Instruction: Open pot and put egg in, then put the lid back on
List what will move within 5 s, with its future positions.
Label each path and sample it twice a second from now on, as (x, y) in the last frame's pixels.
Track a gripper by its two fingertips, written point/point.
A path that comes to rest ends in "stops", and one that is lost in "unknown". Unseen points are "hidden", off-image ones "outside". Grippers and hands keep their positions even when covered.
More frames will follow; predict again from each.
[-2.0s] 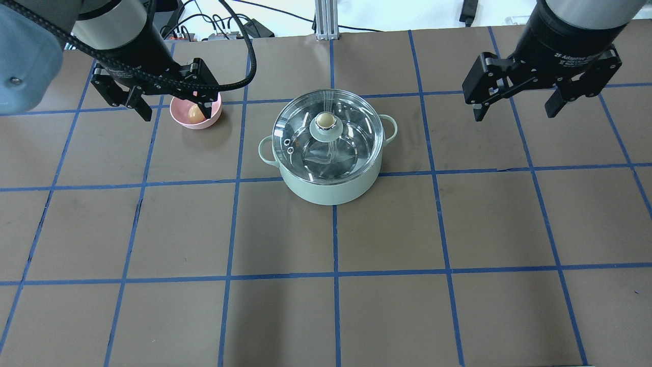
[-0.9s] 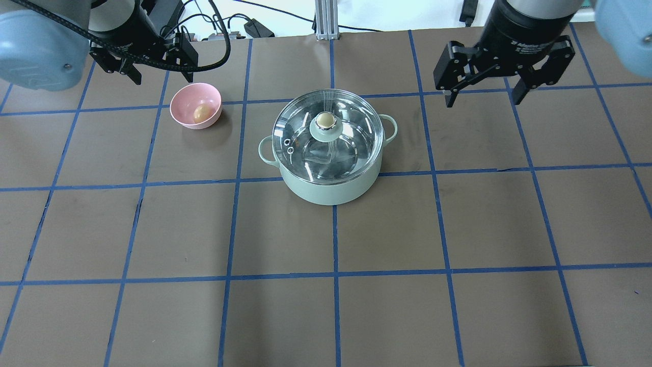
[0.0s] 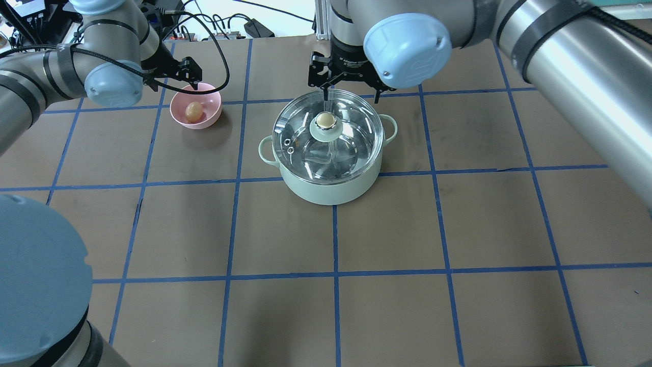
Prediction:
brown egg: (194, 112) (196, 113) (202, 113) (201, 112) (199, 111) (199, 112) (199, 112) (199, 112) (209, 109) (235, 101) (261, 93)
glass pot lid: (328, 136) (328, 136) (328, 136) (328, 136) (330, 133) (336, 124) (383, 110) (439, 94) (482, 84) (505, 83) (529, 82)
robot's left gripper: (146, 102)/(184, 98) (158, 106)/(193, 103) (166, 110)/(200, 110) (169, 116)/(202, 118) (171, 123)/(203, 124) (174, 124)/(203, 126) (180, 126)/(199, 127) (183, 126)/(198, 127) (179, 119)/(195, 120) (166, 98)/(185, 98) (235, 98)/(255, 95)
robot's right gripper: (326, 99)/(371, 99) (296, 118)/(338, 120) (300, 125)/(340, 126) (303, 130)/(342, 130) (312, 130)/(334, 130) (320, 118)/(342, 118) (355, 94)/(379, 93) (416, 76)/(442, 75) (470, 65)/(497, 63) (498, 63)/(525, 59) (509, 62)/(535, 58)

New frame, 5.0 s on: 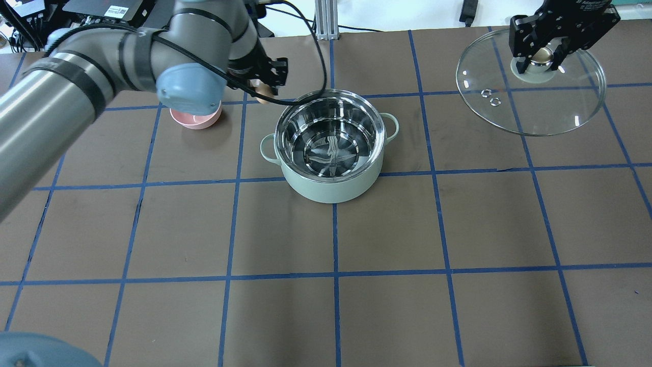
brown egg: (264, 92) (315, 119) (322, 134) (319, 142) (316, 146) (311, 146) (307, 146) (302, 145) stops
glass pot lid: (531, 82) (531, 82) (528, 83) (509, 83) (466, 90) (418, 102) (379, 116) (340, 130) (333, 133) stops
robot's left gripper: (244, 100)/(264, 97) (302, 125)/(321, 121) (309, 138)/(328, 133) (294, 120)/(334, 111) (211, 123)/(262, 115) (165, 139)/(223, 129) (159, 139)/(216, 128) (155, 138)/(212, 127) stops
robot's right gripper: (509, 62)/(536, 58) (509, 63)/(536, 58) (508, 64)/(534, 59) (504, 63)/(530, 59) (456, 72)/(481, 66) (390, 94)/(413, 86) (345, 117)/(366, 108) (324, 128)/(344, 118) (319, 133)/(338, 123) stops

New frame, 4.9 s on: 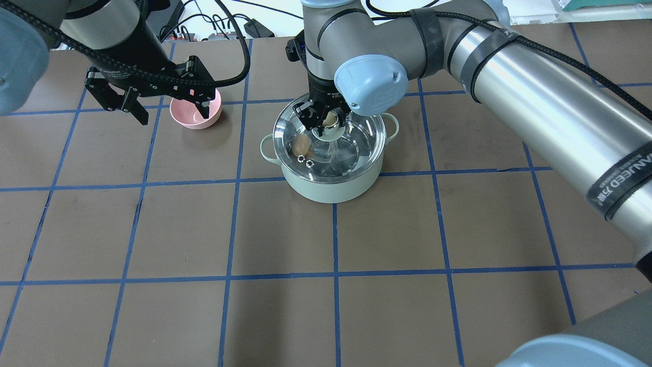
robot's right gripper: (318, 135)/(336, 125) (318, 136)/(336, 126) (318, 136)/(336, 126) (317, 134)/(335, 125) (318, 139)/(336, 129) (311, 135)/(330, 126) (313, 129)/(351, 113) (369, 103)/(412, 88) (447, 79)/(495, 73) (469, 79)/(519, 74) (472, 79)/(522, 74)

